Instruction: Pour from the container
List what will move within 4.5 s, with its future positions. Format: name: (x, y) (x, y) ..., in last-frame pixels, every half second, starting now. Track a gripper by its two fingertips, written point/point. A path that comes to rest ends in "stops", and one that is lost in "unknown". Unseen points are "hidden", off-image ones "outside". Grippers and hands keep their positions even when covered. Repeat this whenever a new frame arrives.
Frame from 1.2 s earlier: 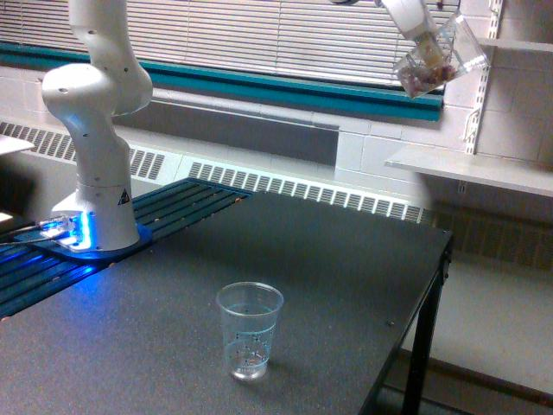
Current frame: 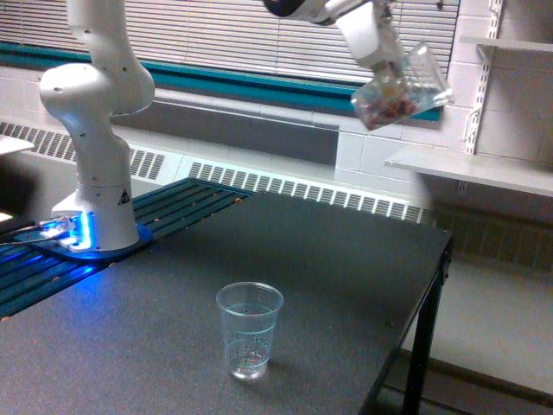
clear plastic container: (403, 87) (344, 129) (285, 166) (253, 186) (228, 201) (204, 217) (195, 226) (194, 230) (192, 234) (194, 239)
red and white candies: (390, 111) (328, 153) (268, 186) (236, 203) (211, 217) (186, 231) (176, 239) (176, 242) (180, 247) (200, 256)
gripper: (397, 111)/(398, 111) (338, 150)/(340, 150) (279, 189)/(281, 188) (227, 206)/(229, 205) (208, 217)/(211, 217) (197, 231)/(199, 231) (190, 241)/(192, 241) (188, 244)/(190, 243) (186, 247)/(188, 247) (192, 252)/(193, 252)

